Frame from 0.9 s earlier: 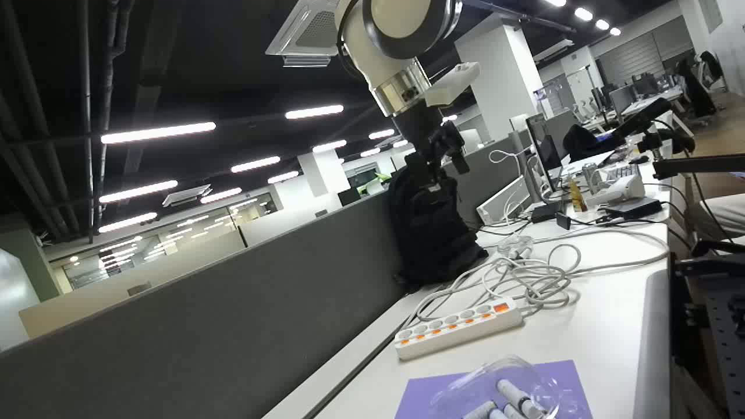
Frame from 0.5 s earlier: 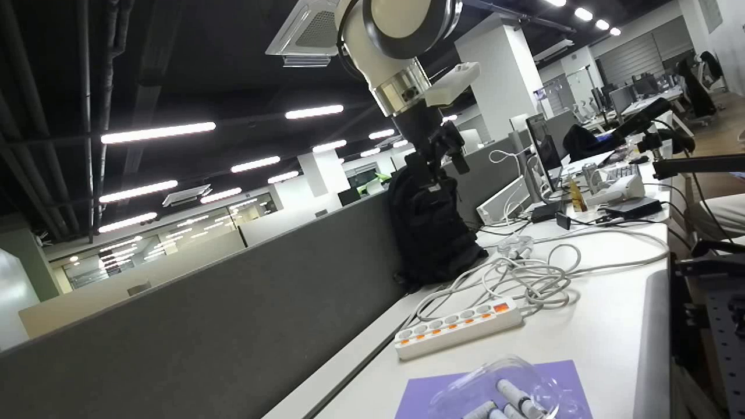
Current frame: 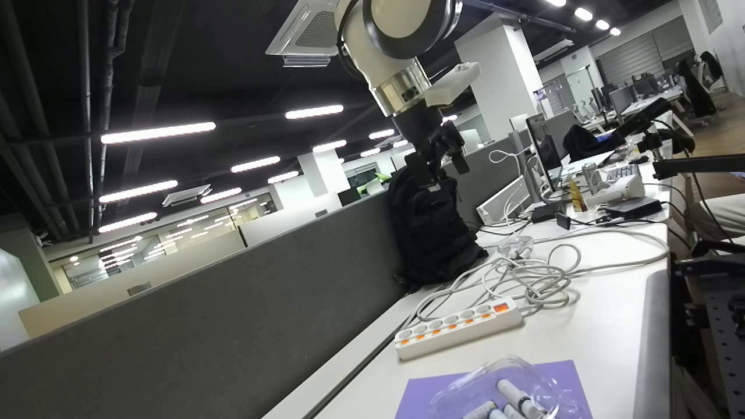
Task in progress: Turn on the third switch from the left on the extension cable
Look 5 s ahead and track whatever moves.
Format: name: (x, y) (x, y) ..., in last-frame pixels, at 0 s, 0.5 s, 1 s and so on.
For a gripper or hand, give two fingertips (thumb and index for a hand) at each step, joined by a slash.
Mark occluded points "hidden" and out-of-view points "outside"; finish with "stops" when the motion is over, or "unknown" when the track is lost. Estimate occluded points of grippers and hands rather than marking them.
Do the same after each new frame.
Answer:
black two-finger gripper: (439, 190)/(463, 173) (440, 191)/(464, 175) (442, 236)/(468, 218) (432, 273)/(452, 258) (433, 290)/(438, 287) (434, 302)/(439, 300) (431, 310)/(435, 308) (427, 319)/(432, 317) (431, 331)/(435, 329) stops
human hand: outside outside (739, 99)/(733, 104) (725, 111)/(713, 119) (714, 135)/(702, 142) (724, 115)/(713, 126) outside outside outside outside outside

